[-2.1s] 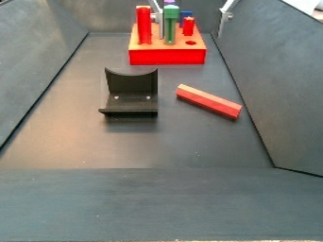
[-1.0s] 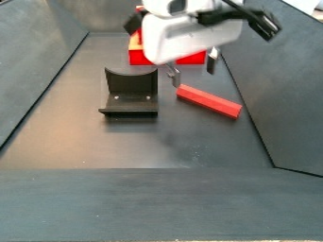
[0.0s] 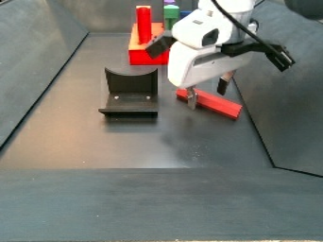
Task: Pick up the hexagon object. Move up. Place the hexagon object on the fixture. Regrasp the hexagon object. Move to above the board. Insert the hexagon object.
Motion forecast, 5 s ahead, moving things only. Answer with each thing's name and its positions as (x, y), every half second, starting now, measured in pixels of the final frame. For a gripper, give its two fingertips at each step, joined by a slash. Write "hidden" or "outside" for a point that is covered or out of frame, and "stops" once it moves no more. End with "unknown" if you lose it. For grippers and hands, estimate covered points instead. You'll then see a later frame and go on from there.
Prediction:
red hexagonal peg: (209, 101) (209, 101) (209, 101) (209, 100) (210, 93) (213, 75) (217, 54) (223, 31) (211, 30) (197, 29) (180, 26)
gripper: (193, 106)/(218, 95) (196, 112)/(220, 100) (202, 106)/(213, 101) (202, 106)/(212, 101) (203, 99)/(214, 95) (205, 82)/(217, 78) (208, 63)/(221, 59) (214, 39)/(227, 35) (202, 34)/(219, 33) (184, 37)/(203, 37) (168, 39)/(186, 40)

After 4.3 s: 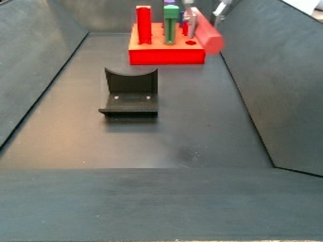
red hexagonal peg: (204, 30) (187, 27) (170, 25) (152, 22) (139, 22) (130, 27) (132, 50) (131, 67) (131, 76) stops
gripper: (190, 36)/(209, 36) (174, 38)/(193, 39) (157, 31)/(176, 33) (142, 23)/(162, 25) (129, 21)/(148, 22) (120, 26)/(139, 27) (122, 57)/(140, 56) (123, 82)/(138, 81) (113, 82)/(148, 81) (107, 59)/(146, 58) (103, 34)/(145, 33)

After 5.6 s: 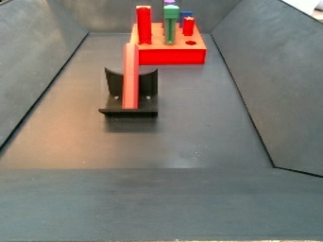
red hexagonal peg: (131, 76) (131, 76) (131, 76) (131, 76) (131, 76) (131, 76) (131, 76) (131, 74) (132, 71) (134, 57) (135, 18)
gripper: outside outside outside outside outside outside (109, 13)/(150, 8) (113, 45)/(150, 42) (121, 65)/(143, 63) (125, 46)/(142, 46) outside/(148, 3)

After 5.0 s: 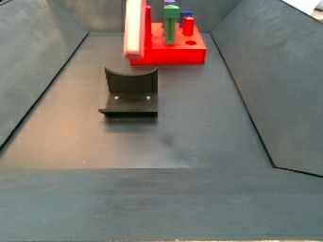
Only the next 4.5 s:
red hexagonal peg: (135, 18) (145, 0) hidden hidden hidden (204, 0) (195, 8) (191, 14) (192, 16) (194, 19)
gripper: outside/(148, 3) outside outside outside outside outside outside outside (190, 1)/(202, 3) (188, 2)/(200, 3)

